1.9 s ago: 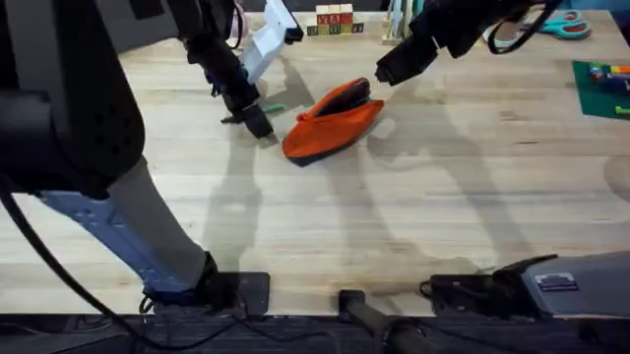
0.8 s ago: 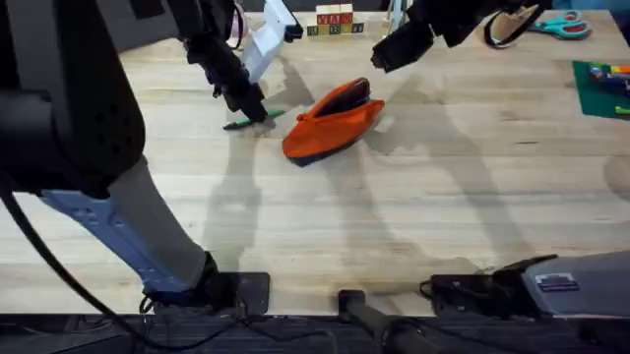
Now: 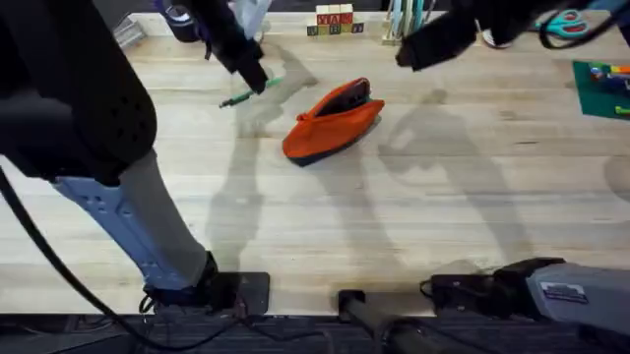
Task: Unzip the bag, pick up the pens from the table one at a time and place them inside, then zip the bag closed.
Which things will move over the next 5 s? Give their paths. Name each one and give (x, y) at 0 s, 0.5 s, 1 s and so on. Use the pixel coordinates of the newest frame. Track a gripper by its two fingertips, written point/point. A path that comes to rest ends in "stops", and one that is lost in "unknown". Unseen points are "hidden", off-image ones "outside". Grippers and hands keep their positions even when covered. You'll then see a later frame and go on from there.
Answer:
green pen: (250, 92) (287, 77) (324, 61) (349, 58) (366, 63) (363, 81) (361, 85) hidden hidden (341, 117) hidden
robot's left gripper: (261, 89)/(261, 89) (289, 60)/(289, 60) (333, 54)/(333, 54) (374, 53)/(374, 53) (378, 55)/(378, 55) (375, 75)/(375, 75) (372, 80)/(372, 80) (354, 112)/(354, 112) (344, 116)/(344, 116) (329, 103)/(357, 129) (327, 101)/(356, 127)
robot's right gripper: (400, 54)/(440, 27) (424, 67)/(469, 34) (452, 63)/(506, 20) stops

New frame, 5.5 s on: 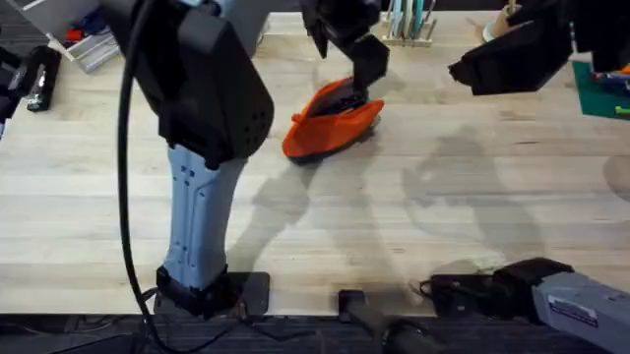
robot's left gripper: (329, 56)/(360, 85) outside/(294, 19) outside (216, 26)/(244, 48) (205, 75)/(229, 102) (188, 51)/(216, 86) (209, 42)/(217, 94) (221, 57)/(216, 110) (227, 67)/(219, 113) (232, 68)/(224, 113) (232, 67)/(224, 113)
robot's right gripper: (455, 62)/(509, 18) (455, 64)/(509, 16) (456, 64)/(509, 15) (457, 66)/(508, 13) (457, 66)/(509, 13) (447, 69)/(494, 19) (432, 74)/(477, 20) (405, 72)/(447, 9) (372, 61)/outside (293, 71)/(338, 29) (266, 109)/(311, 75)

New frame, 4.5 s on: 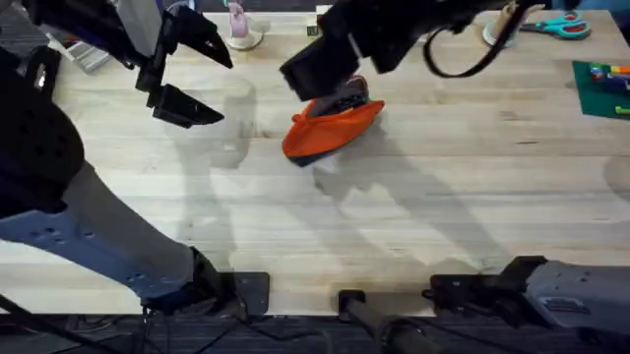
robot's right gripper: (293, 71)/(338, 29) (266, 109)/(311, 75) (267, 111)/(311, 78) (263, 112)/(307, 82) (263, 114)/(302, 82) (273, 131)/(304, 98) (276, 138)/(304, 105) (285, 130)/(299, 113) (294, 119)/(294, 119) (290, 115)/(291, 115) (283, 86)/(284, 85)

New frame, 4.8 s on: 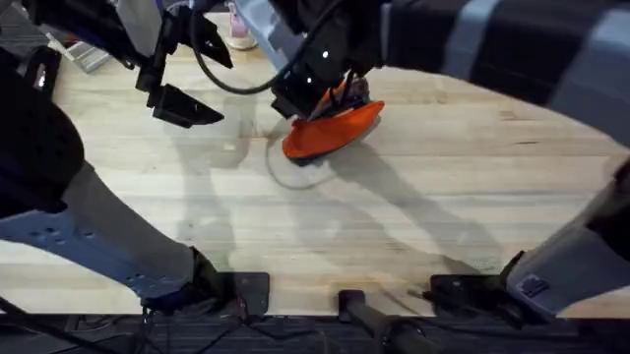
robot's right gripper: (286, 106)/(286, 105) (289, 75)/(289, 75) (283, 83)/(296, 67) (273, 95)/(306, 54) (282, 143)/(308, 101) (277, 142)/(303, 100) (273, 141)/(304, 105) (263, 131)/(297, 98) (265, 132)/(298, 100) (276, 129)/(308, 97) (278, 130)/(309, 98)

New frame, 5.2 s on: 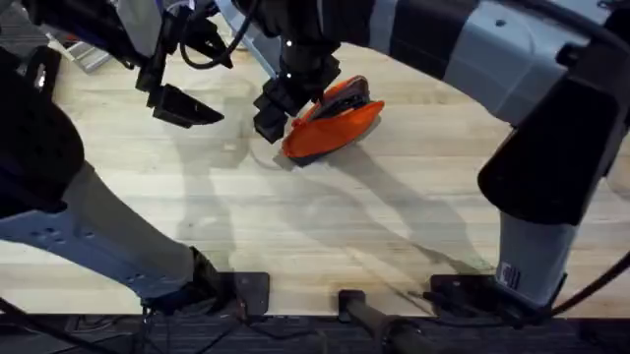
robot's right gripper: (280, 131)/(311, 100) (287, 129)/(311, 105) (299, 117)/(299, 117) (299, 116)/(299, 116) (306, 95)/(306, 95) (306, 80)/(306, 80) (305, 81)/(307, 79) (288, 98)/(324, 63) (289, 100)/(325, 65) (296, 111)/(332, 77) (288, 125)/(321, 93)

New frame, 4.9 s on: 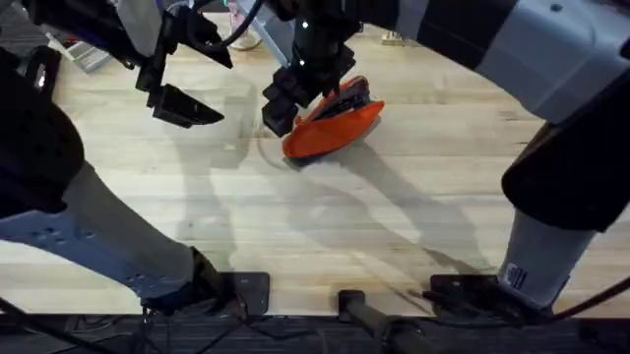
orange zippered pouch: (332, 121) (332, 121) (332, 124) (326, 129) (320, 134) (323, 123) (328, 110) stops
robot's right gripper: (289, 125)/(322, 94) (288, 130)/(320, 100) (288, 129)/(314, 104) (298, 120)/(301, 117) (298, 119)/(298, 119) (307, 91)/(307, 91) (317, 72)/(317, 71) (317, 72)/(317, 71) (303, 87)/(343, 60) (309, 34)/(363, 1) (309, 4)/outside

